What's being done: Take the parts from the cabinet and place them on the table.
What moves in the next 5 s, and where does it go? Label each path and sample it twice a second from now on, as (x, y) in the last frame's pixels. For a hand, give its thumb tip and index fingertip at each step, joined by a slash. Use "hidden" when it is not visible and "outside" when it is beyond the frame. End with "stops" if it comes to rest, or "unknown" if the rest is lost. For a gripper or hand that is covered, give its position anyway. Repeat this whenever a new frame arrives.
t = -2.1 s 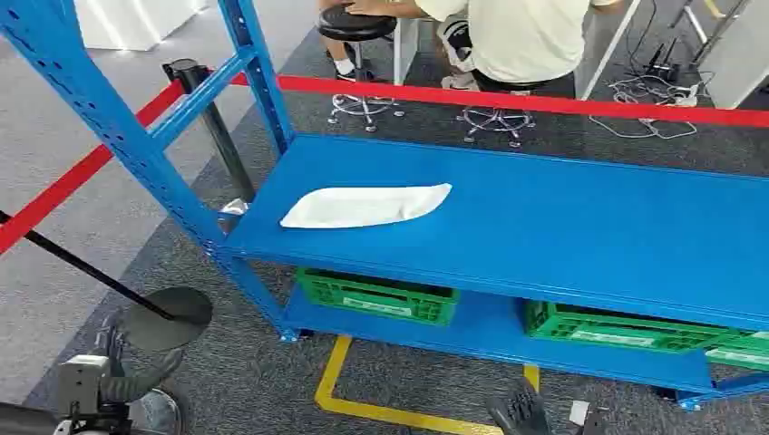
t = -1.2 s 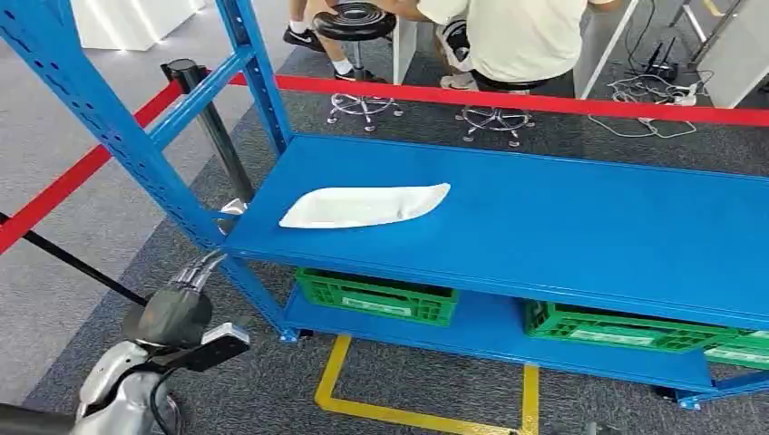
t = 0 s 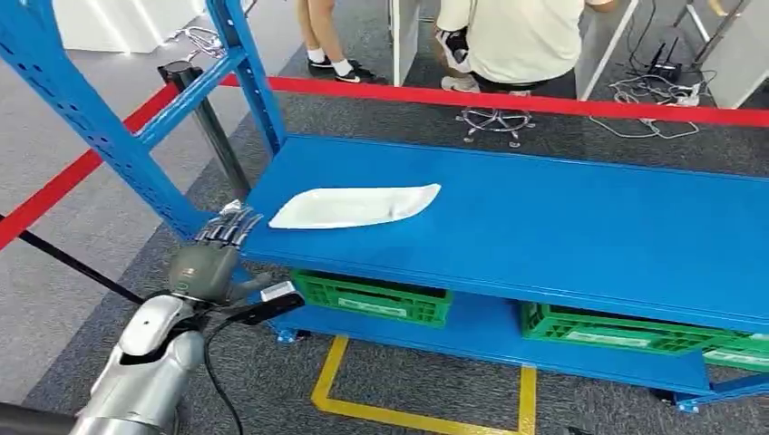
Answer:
white curved plastic cover: (353, 207) (349, 207) (358, 207) (348, 207) (352, 208) (356, 213) (359, 217) (351, 225) (336, 230) (353, 229) (362, 227)
left robot hand: (269, 276)/(262, 215) (275, 276)/(270, 216) (279, 273)/(277, 214) (281, 273)/(279, 213) (281, 273)/(279, 213) (283, 273)/(282, 213) (285, 273)/(285, 213) (285, 274)/(287, 214) (286, 269)/(286, 209) (293, 256)/(289, 205) (300, 249)/(299, 230)

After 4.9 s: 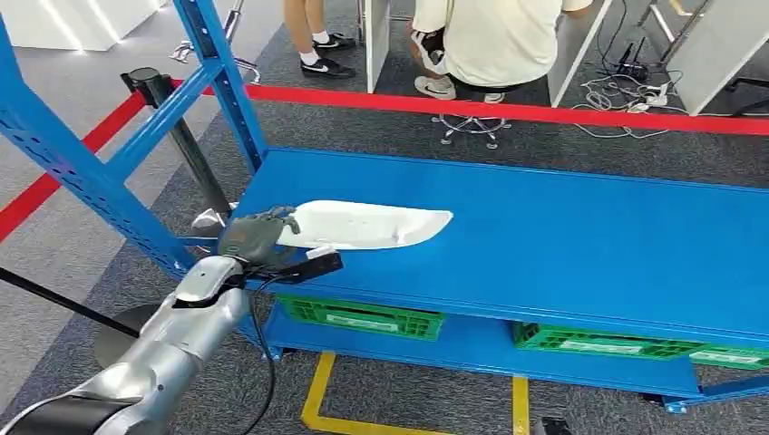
white curved plastic cover: (361, 226) (367, 230) (374, 231) (374, 231) (374, 231) (372, 232) (364, 234) (355, 226) (362, 220) (387, 209) (404, 216)
left robot hand: (299, 249)/(298, 230) (305, 252)/(303, 234) (315, 260)/(321, 204) (314, 257)/(323, 203) (329, 266)/(348, 213) (348, 278)/(354, 228) (339, 262)/(344, 247) (341, 250)/(345, 238) (349, 245)/(353, 232) (367, 238)/(372, 225) (378, 251)/(384, 239)

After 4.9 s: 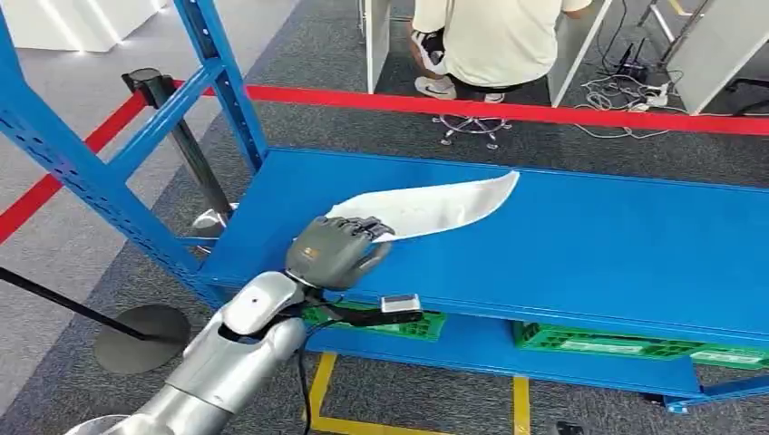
white curved plastic cover: (416, 210) (359, 239) (323, 244) (311, 242) (304, 239) (315, 232) (325, 232) (334, 233) (333, 233) (264, 233) (250, 232)
left robot hand: (389, 244)/(394, 232) (335, 279)/(341, 268) (300, 288)/(305, 276) (290, 288)/(295, 276) (284, 286)/(289, 274) (293, 278)/(299, 268) (301, 279)/(306, 268) (308, 280)/(312, 268) (305, 280)/(309, 269) (240, 281)/(238, 269) (229, 280)/(226, 269)
right robot hand: outside (478, 411)/(523, 394) (461, 362)/(507, 336) (451, 368)/(498, 336) (445, 377)/(492, 340) (455, 393)/(503, 357) (465, 398)/(513, 365) (474, 403)/(523, 373) (475, 400)/(524, 374) (455, 394)/(503, 363) (451, 387)/(499, 356)

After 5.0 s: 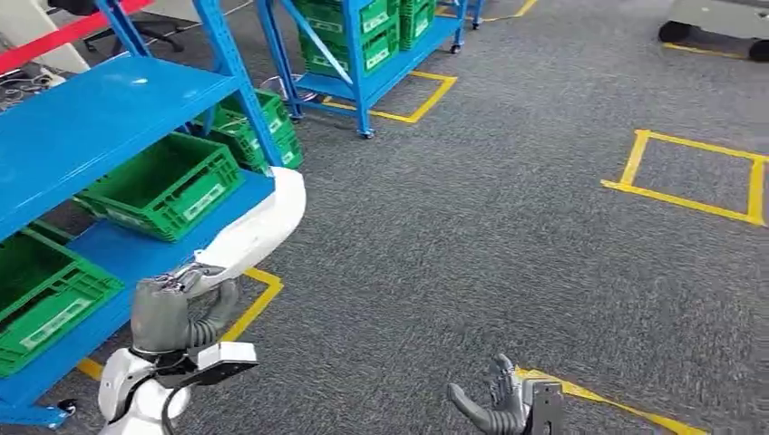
white curved plastic cover: (250, 232) (183, 204) (272, 231) (299, 235) (314, 240) (314, 242) (317, 242) (313, 244) (321, 243) (329, 240) (332, 234)
left robot hand: (229, 280)/(226, 269) (167, 254)/(159, 242) (249, 276)/(248, 266) (272, 280)/(270, 269) (283, 285)/(280, 272) (279, 288)/(276, 275) (281, 287)/(279, 275) (278, 289)/(276, 276) (286, 289)/(283, 275) (291, 286)/(290, 272) (294, 280)/(290, 266)
right robot hand: (451, 387)/(499, 356) (447, 371)/(495, 338) (466, 386)/(512, 348) (477, 392)/(519, 355) (482, 396)/(523, 360) (478, 393)/(520, 360) (476, 389)/(517, 358) (473, 387)/(516, 356) (475, 389)/(518, 359) (483, 389)/(524, 362) (504, 396)/(551, 374)

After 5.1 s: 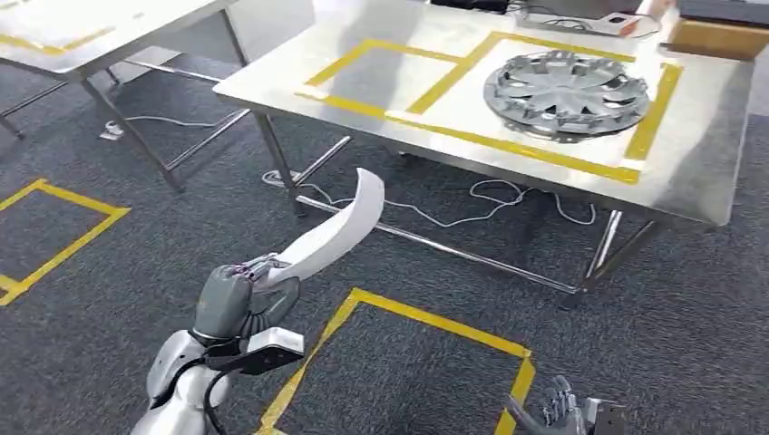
white curved plastic cover: (333, 233) (328, 228) (322, 224) (292, 216) (272, 217) (238, 215) (227, 217) (222, 222) (244, 226) (318, 268) (314, 254)
left robot hand: (294, 279)/(290, 264) (292, 274)/(286, 258) (288, 270)/(280, 255) (264, 262)/(254, 249) (251, 262)/(237, 249) (221, 262)/(202, 250) (210, 260)/(190, 249) (204, 266)/(185, 256) (225, 266)/(211, 255) (249, 280)/(192, 227) (229, 282)/(182, 229)

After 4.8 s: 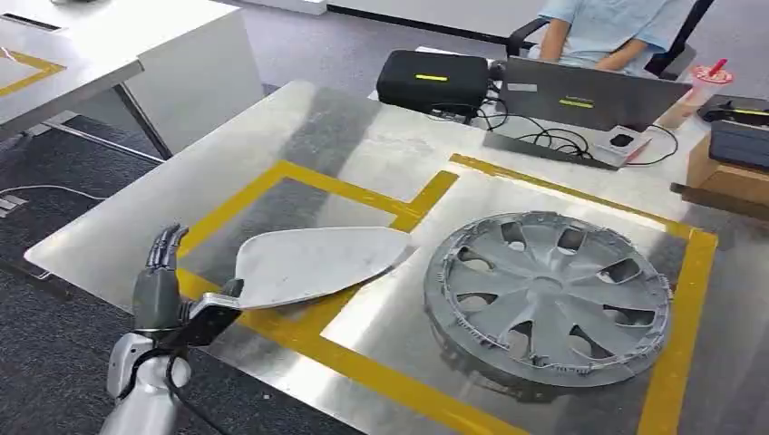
white curved plastic cover: (317, 264) (309, 239) (297, 220) (319, 202) (370, 179) (455, 160) (560, 147) (633, 162) (707, 177) (765, 189) hidden
left robot hand: (239, 281)/(187, 228) (214, 284)/(173, 231) (198, 286)/(162, 232) (173, 290)/(137, 236) (155, 293)/(117, 241) (131, 303)/(96, 260) (94, 320)/(69, 288) outside outside outside outside

